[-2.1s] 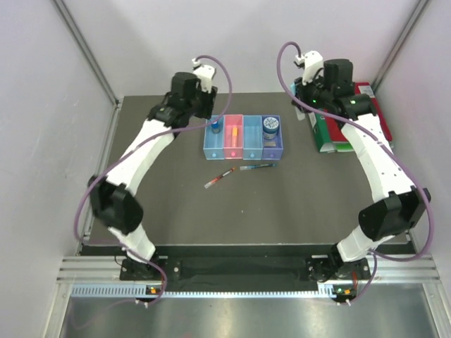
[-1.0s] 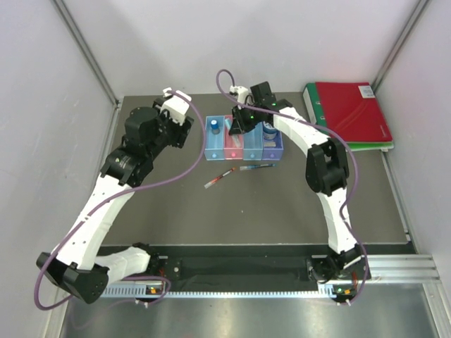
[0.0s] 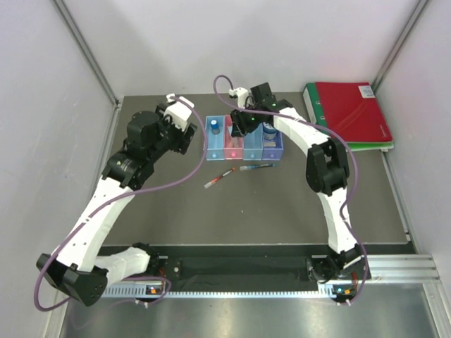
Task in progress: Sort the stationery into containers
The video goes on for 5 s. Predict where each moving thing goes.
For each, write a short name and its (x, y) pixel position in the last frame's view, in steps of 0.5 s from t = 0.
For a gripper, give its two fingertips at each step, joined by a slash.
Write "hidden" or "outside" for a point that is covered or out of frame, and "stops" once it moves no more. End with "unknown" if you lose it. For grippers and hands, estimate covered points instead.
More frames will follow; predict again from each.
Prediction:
blue pen: (258, 166) (258, 166) (258, 166) (258, 166) (258, 166) (258, 166) (258, 166) (257, 167) (260, 173) (258, 165) (252, 147)
robot's left gripper: (174, 121)/(192, 133) (195, 157)/(205, 166) (205, 168)/(213, 176) (188, 158)/(201, 168) (173, 159)/(189, 169) (172, 147)/(189, 157) (172, 145)/(189, 155) (172, 140)/(189, 151) (170, 136)/(188, 147) stops
robot's right gripper: (232, 135)/(239, 130) (266, 141)/(271, 130) (274, 162)/(276, 153) (270, 163)/(272, 154) (261, 171)/(262, 162) (254, 173)/(254, 165) (253, 173)/(253, 165) (251, 170)/(251, 164) (253, 170)/(253, 169) (253, 167)/(253, 166) (243, 130)/(244, 130)

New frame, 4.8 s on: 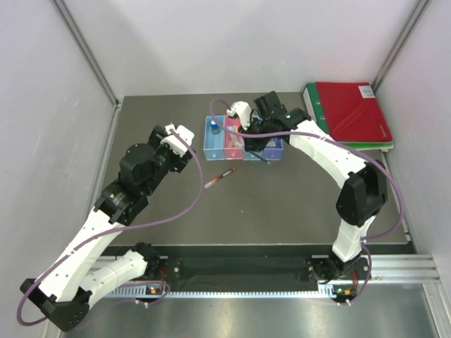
blue pen: (252, 152) (251, 141) (252, 130) (252, 129) (253, 128) (253, 127) (252, 134) (252, 139) stops
robot's left gripper: (169, 133)/(187, 146) (171, 134)/(188, 147) (173, 134)/(190, 147) (173, 134)/(190, 147) (173, 134)/(190, 147) (173, 134)/(190, 147) (172, 134)/(190, 148) (189, 148)/(201, 166) (211, 175)/(214, 194) (217, 181)/(217, 198) (215, 176)/(217, 189)
robot's right gripper: (247, 148)/(247, 148) (246, 127)/(246, 127) (251, 123)/(251, 123) (251, 125)/(252, 125) (251, 124)/(251, 124) (250, 124)/(250, 124) (244, 131)/(248, 129) (249, 121)/(254, 118) (268, 93)/(275, 86) (275, 96)/(284, 89) (277, 100)/(286, 93)

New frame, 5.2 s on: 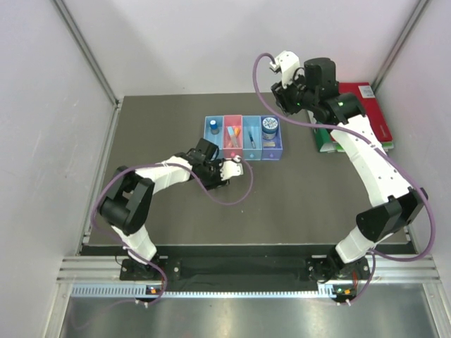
red pen: hidden hidden hidden hidden hidden (236, 166) (245, 153) (247, 152) (247, 153) (245, 130) (248, 124)
robot's left gripper: (215, 177)/(217, 188) (214, 177)/(216, 187) (211, 179)/(212, 184) (211, 181)/(211, 181) (212, 162)/(212, 163) (223, 160)/(223, 160) (234, 147)/(234, 147) (236, 147)/(236, 148) (235, 136)/(231, 159) (206, 142)/(207, 165) (197, 142)/(199, 166)
robot's right gripper: (278, 102)/(287, 95) (281, 100)/(290, 93) (281, 100)/(290, 93) (281, 101)/(290, 93) (276, 123)/(285, 112) (261, 146)/(267, 134) (252, 172)/(255, 160) (255, 163)/(255, 163) (253, 162)/(253, 162) (255, 141)/(255, 140) (252, 134)/(253, 134)

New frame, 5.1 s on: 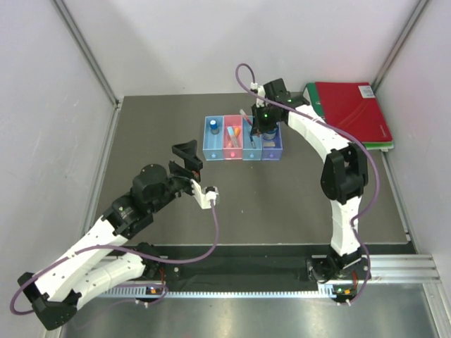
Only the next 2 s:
red pen: (249, 123) (254, 130) (250, 135) (246, 136) (244, 138)
robot's left gripper: (197, 142)/(199, 166) (198, 141)/(200, 165) (196, 141)/(199, 165) (181, 137)/(195, 162) (151, 137)/(179, 152)
robot's right gripper: (253, 134)/(254, 134) (258, 143)/(259, 142) (252, 140)/(259, 139) (258, 118)/(279, 109) (290, 117)/(318, 102)

